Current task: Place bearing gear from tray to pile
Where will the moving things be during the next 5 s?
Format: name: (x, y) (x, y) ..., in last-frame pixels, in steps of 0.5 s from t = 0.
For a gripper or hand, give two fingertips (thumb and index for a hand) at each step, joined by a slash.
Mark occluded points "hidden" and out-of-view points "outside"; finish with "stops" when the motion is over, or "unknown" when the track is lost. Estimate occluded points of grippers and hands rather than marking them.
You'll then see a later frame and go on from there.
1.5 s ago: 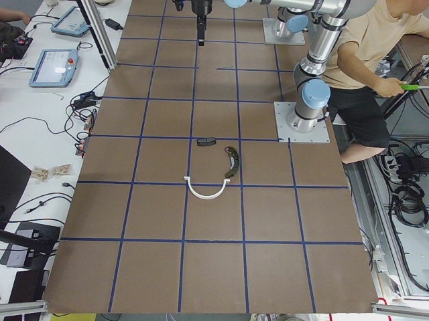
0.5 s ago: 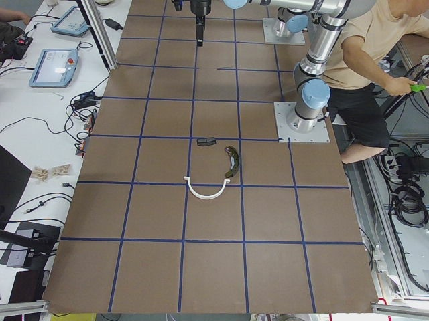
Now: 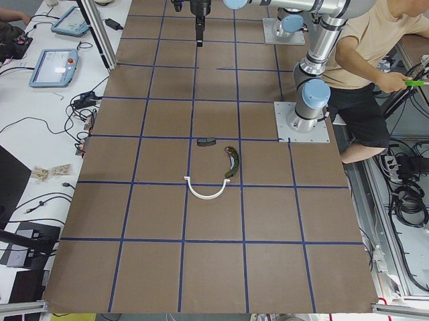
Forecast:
hand on the left: (411, 78)/(406, 87) (411, 75)/(408, 83) (412, 71)/(409, 80) (411, 69)/(410, 77) (408, 71)/(408, 79) (405, 73)/(405, 81) outside outside outside outside outside

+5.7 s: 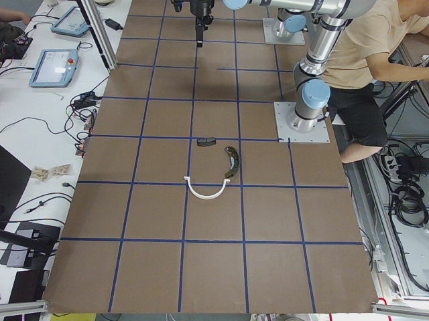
robot's left gripper: (200, 47)/(200, 34) (200, 47)/(200, 34) (200, 47)/(200, 34) (200, 47)/(201, 34) (199, 45)/(200, 32) (194, 47)/(193, 35) (199, 59)/(198, 48) (200, 71)/(199, 60) (200, 75)/(199, 65) (200, 74)/(200, 69) (199, 74)/(199, 71)
robot's right gripper: (206, 29)/(205, 27) (200, 55)/(200, 52) (198, 67)/(199, 63) (195, 52)/(195, 42) (198, 5)/outside outside outside outside outside outside outside

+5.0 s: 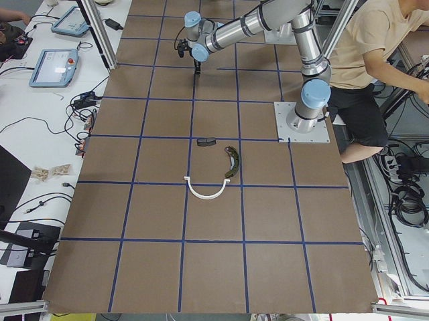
small black bearing gear: (198, 72) (192, 89) (190, 109) (196, 134) (198, 148) stops
small black bearing gear: hidden hidden hidden hidden (201, 40) (199, 56) hidden hidden hidden hidden (200, 70)
hand on the left: outside outside (374, 90)/(369, 98) (354, 93)/(348, 100) (346, 94)/(339, 98) (353, 92)/(346, 93) (363, 84)/(356, 89) (373, 77)/(366, 84) (378, 72)/(372, 82) stops
robot's left gripper: (199, 74)/(198, 71) (188, 85)/(188, 82) (191, 114)/(192, 111) (198, 144)/(200, 140) (201, 155)/(204, 147) (192, 143)/(197, 128) (188, 113)/(193, 100) (194, 89)/(196, 77) (200, 70)/(200, 58) (203, 70)/(203, 59) (202, 73)/(202, 63)
robot's right gripper: outside outside outside (209, 10)/(210, 8) (200, 43)/(202, 41) (200, 61)/(202, 59) (194, 58)/(200, 52) (187, 13)/(193, 5) outside outside outside

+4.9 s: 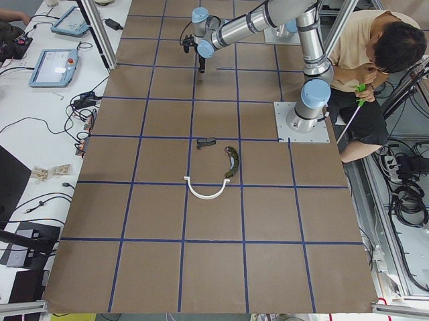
small black bearing gear: (200, 70) (200, 70) (196, 72) (188, 76) (190, 112) (194, 141) (198, 152) stops
hand on the left: (377, 70)/(371, 82) (378, 70)/(372, 81) (380, 69)/(373, 80) (381, 68)/(373, 80) (383, 66)/(374, 78) (380, 72)/(371, 82) (371, 82)/(367, 91) (376, 75)/(372, 85) (374, 76)/(369, 87) (371, 78)/(366, 89) (370, 78)/(366, 89)
robot's left gripper: (202, 73)/(202, 62) (202, 73)/(201, 65) (199, 69)/(199, 67) (189, 77)/(189, 74) (186, 107)/(186, 104) (197, 145)/(198, 141) (199, 155)/(201, 151) (199, 155)/(200, 151) (198, 153)/(199, 148) (194, 152)/(199, 138) (191, 118)/(196, 103)

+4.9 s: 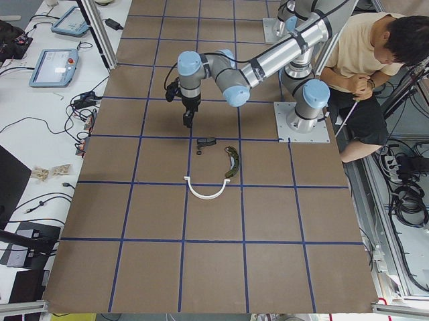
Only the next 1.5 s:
hand on the left: (369, 78)/(365, 88) (371, 79)/(367, 90) (376, 80)/(372, 92) (381, 81)/(377, 94)
hand on the right: (356, 93)/(354, 99) (358, 94)/(356, 100) (363, 96)/(361, 102) (367, 98)/(365, 103)
robot's left gripper: (190, 127)/(196, 112) (197, 81)/(199, 66) (204, 47)/(205, 35) (207, 46)/(208, 34)

